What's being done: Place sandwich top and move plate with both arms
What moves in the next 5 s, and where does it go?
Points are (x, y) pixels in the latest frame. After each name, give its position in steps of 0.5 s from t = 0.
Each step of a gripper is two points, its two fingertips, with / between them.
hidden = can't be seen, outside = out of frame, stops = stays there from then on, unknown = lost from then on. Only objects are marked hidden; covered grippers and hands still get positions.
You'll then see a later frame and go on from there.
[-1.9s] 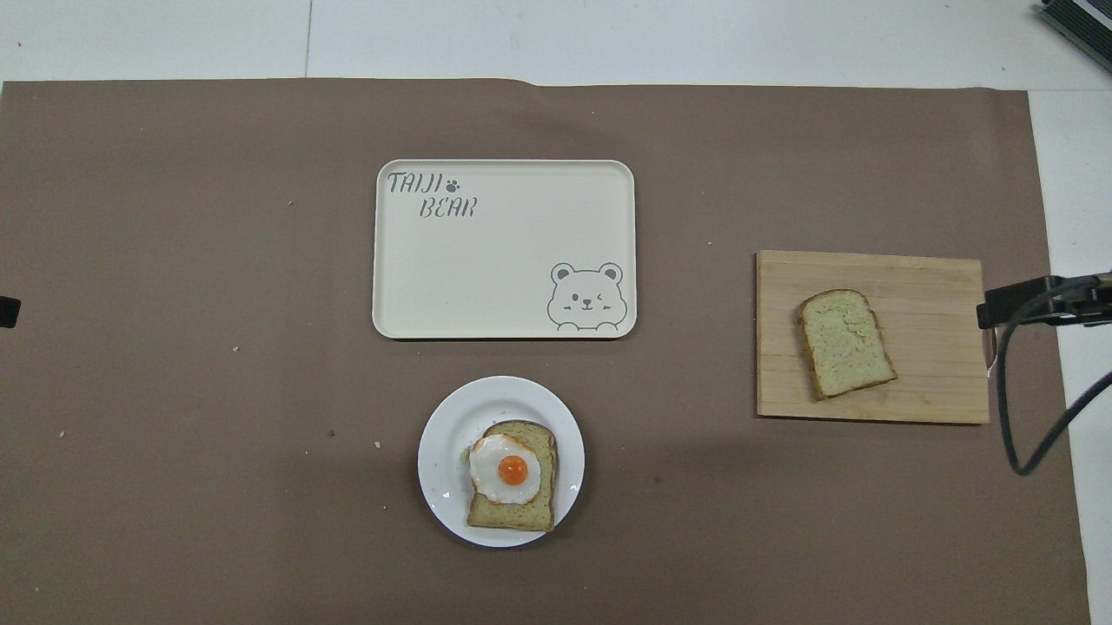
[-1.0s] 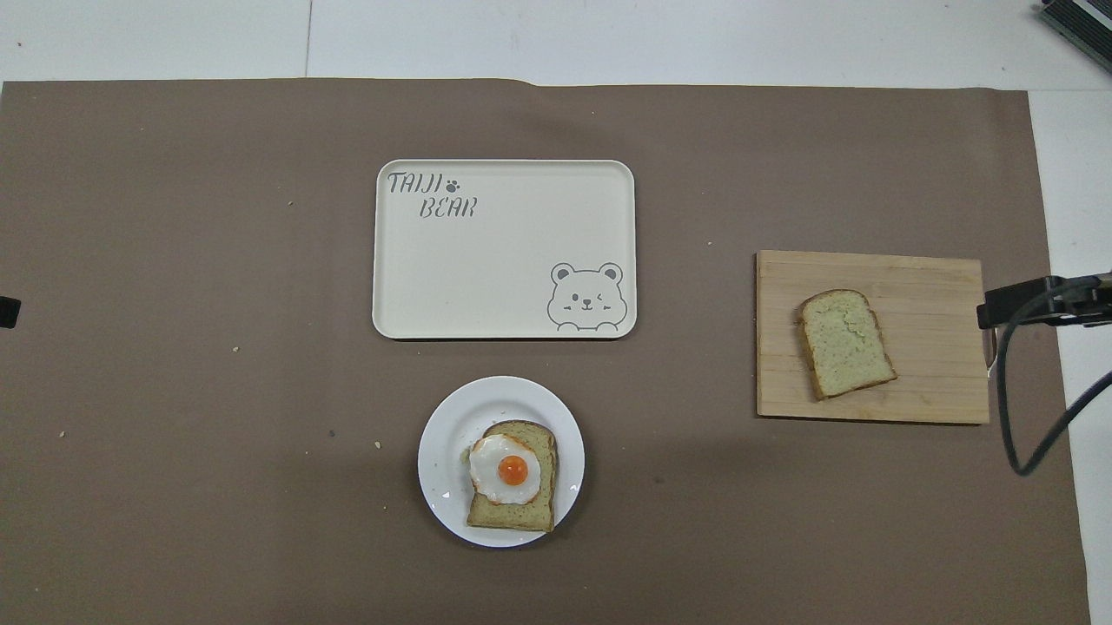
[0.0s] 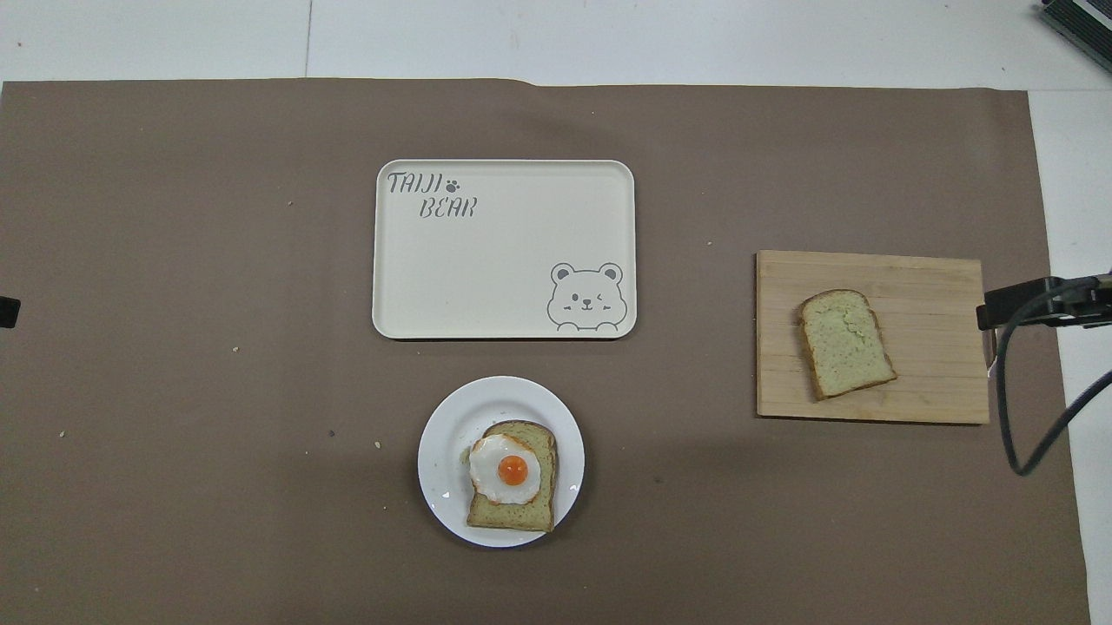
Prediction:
robot's right gripper: (1084, 316)/(986, 317) (1080, 312)/(984, 314) (1044, 293)/(954, 301) (989, 287)/(913, 300) (929, 295)/(869, 310) (904, 317)/(847, 330) (895, 328)/(840, 341) (873, 327)/(838, 336) (870, 327)/(848, 333) (866, 325)/(861, 327) (878, 314)/(872, 315)

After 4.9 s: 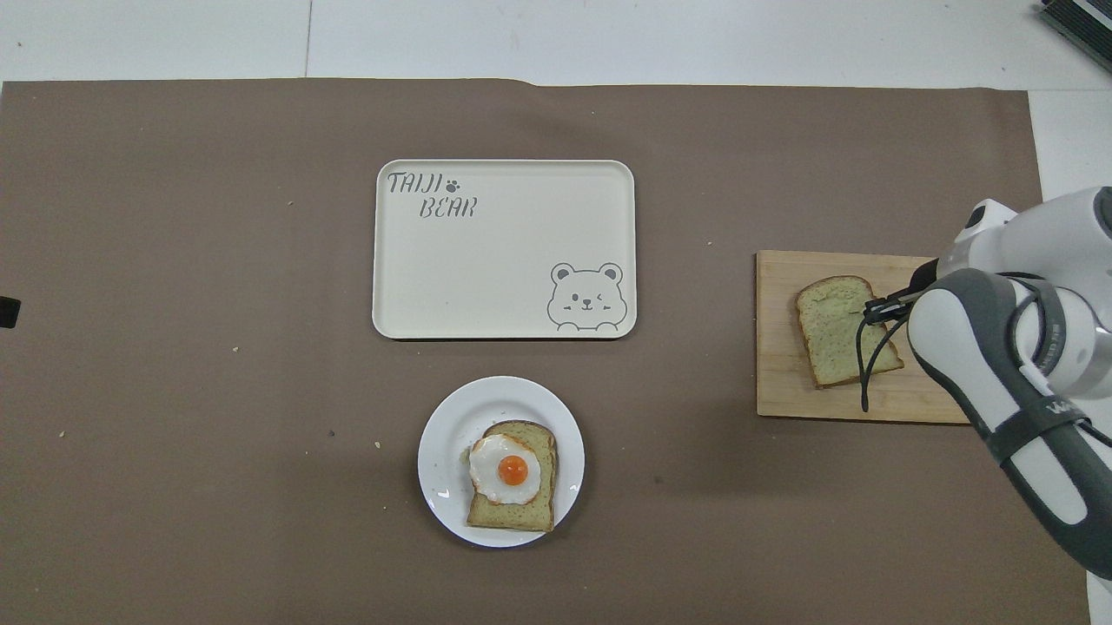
plain bread slice: (848, 330) (815, 330) (694, 362) (552, 423) (504, 463) stops
robot's left gripper: (4, 314)/outside (4, 314)/outside (4, 314)/outside (4, 314)/outside (4, 314)/outside (4, 314)/outside (4, 314)/outside (4, 314)/outside (5, 314)/outside (45, 338)/outside (168, 418)/(94, 406)
robot's right gripper: (874, 315)/(869, 317) (882, 319)/(875, 320) (724, 345)/(716, 344) (566, 409)/(559, 409) (529, 468)/(522, 468) (535, 458)/(526, 458) (616, 373)/(556, 369) (751, 304)/(679, 298) (811, 285)/(730, 273) (865, 273)/(781, 259) (1014, 280)/(919, 273)

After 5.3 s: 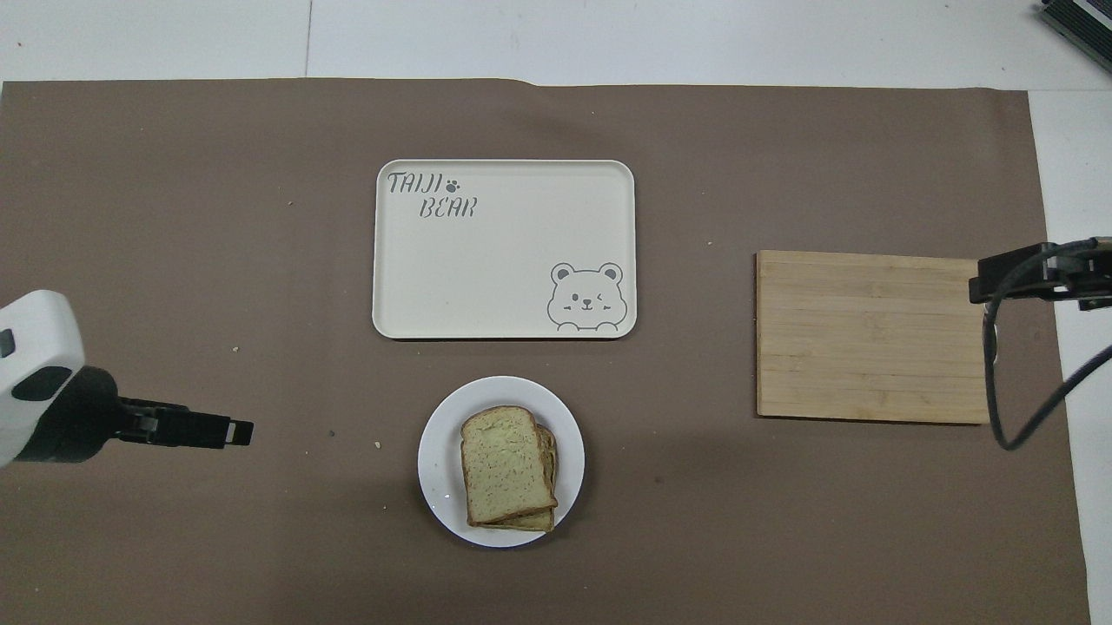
plain bread slice: (507, 465) (507, 465) (507, 465) (507, 465) (507, 465) (507, 465) (508, 468) (509, 473) (486, 442) (460, 369) (435, 276)
round white plate: (500, 462) (500, 462) (500, 462) (500, 462) (500, 462) (500, 462) (501, 462) (502, 462) (480, 430) (454, 358) (427, 267)
bread slice with fried egg: (513, 476) (513, 476) (513, 476) (513, 476) (513, 476) (513, 476) (513, 477) (514, 479) (492, 447) (470, 374) (446, 281)
robot's left gripper: (245, 432)/(183, 423) (350, 458)/(299, 451) (395, 462)/(350, 457) (436, 470)/(396, 462) (451, 467)/(416, 459) (460, 470)/(429, 462) (455, 476)/(445, 473) (451, 474)/(449, 473) (425, 455)/(424, 455) (398, 378)/(398, 379) (372, 288)/(371, 289)
robot's right gripper: (1081, 297)/(978, 291) (1083, 304)/(980, 298) (1087, 307)/(986, 301) (1089, 306)/(989, 303) stops

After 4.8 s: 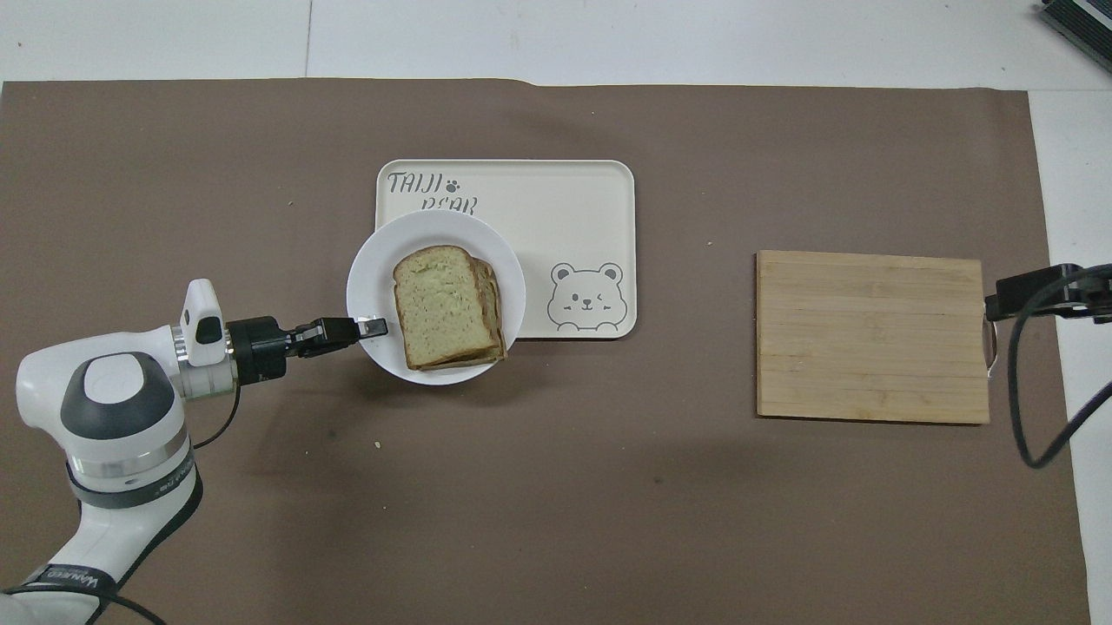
plain bread slice: (443, 307) (430, 238) (462, 220) (496, 238) (511, 255) stops
round white plate: (436, 297) (422, 231) (453, 214) (487, 231) (500, 249) stops
bread slice with fried egg: (455, 312) (440, 243) (470, 225) (501, 243) (513, 261) stops
robot's left gripper: (384, 322)/(383, 323) (370, 257)/(370, 259) (401, 240)/(400, 241) (432, 253)/(431, 254) (451, 266)/(449, 267) (458, 267)/(455, 268) (459, 269)/(433, 278) (411, 250)/(364, 251) (231, 213)/(162, 193) (25, 244)/outside outside

